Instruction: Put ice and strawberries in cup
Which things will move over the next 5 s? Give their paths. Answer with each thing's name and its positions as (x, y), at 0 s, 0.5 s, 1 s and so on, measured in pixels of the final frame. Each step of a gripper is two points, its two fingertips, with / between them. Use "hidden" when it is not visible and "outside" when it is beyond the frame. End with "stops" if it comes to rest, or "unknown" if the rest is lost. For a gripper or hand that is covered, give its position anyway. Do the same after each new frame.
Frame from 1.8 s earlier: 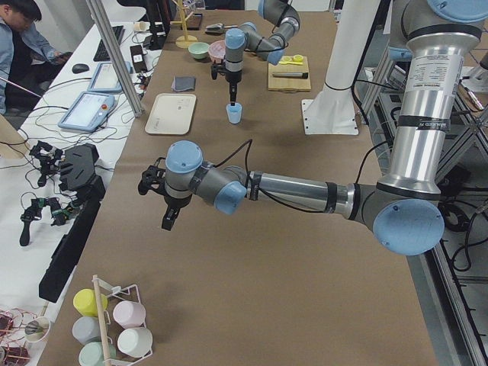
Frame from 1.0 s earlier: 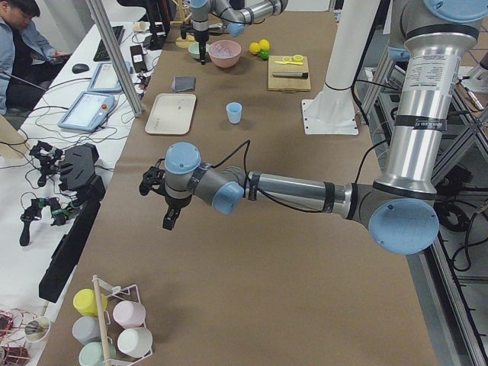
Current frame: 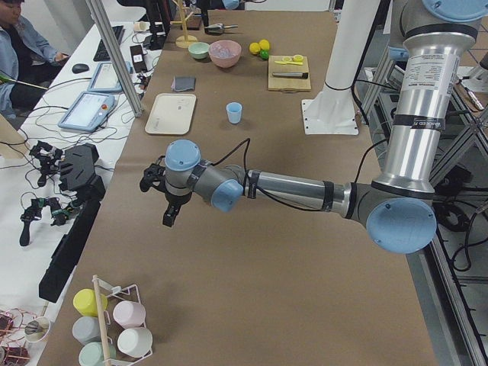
robot's left gripper: (170, 223)/(182, 201) (172, 225)/(182, 203) (170, 224)/(181, 201) (159, 216)/(171, 195) (159, 204)/(168, 185) (178, 206)/(186, 188) (198, 199)/(204, 182) (208, 208)/(214, 192) (209, 205)/(213, 194) stops
robot's right gripper: (206, 34)/(205, 26) (210, 39)/(208, 30) (215, 34)/(212, 27) (213, 28)/(211, 20) (212, 29)/(210, 21) (212, 30)/(210, 22) (213, 29)/(210, 21) stops

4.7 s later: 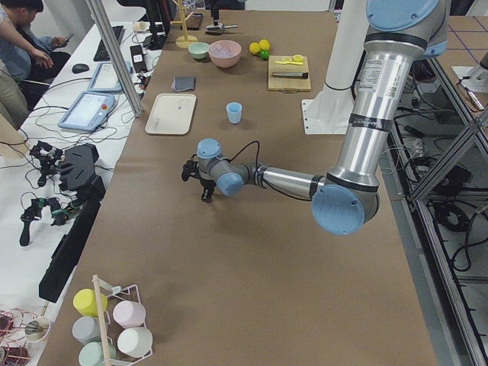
red strawberry: (207, 199) (203, 194) (200, 187) (197, 149) (206, 127) (220, 112) (227, 104) hidden hidden hidden hidden
robot's left gripper: (208, 203)/(211, 193) (205, 203)/(208, 196) (200, 193)/(202, 187) (194, 151)/(196, 146) (201, 128)/(202, 122) (217, 111)/(217, 106) (238, 107)/(238, 102) (244, 107)/(244, 103) (234, 109)/(234, 104) stops
robot's right gripper: (215, 28)/(213, 19) (216, 27)/(213, 19) (216, 27)/(213, 19) (215, 25)/(213, 17) (211, 17)/(210, 8) stops

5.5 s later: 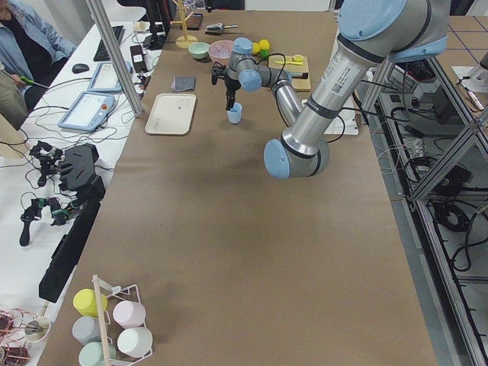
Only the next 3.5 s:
robot's left gripper: (226, 113)/(226, 99) (208, 128)/(209, 113) (192, 134)/(193, 119) (183, 149)/(184, 132) (169, 188)/(172, 168) (154, 218)/(154, 196) (145, 244)/(142, 219) (141, 255)/(139, 230)

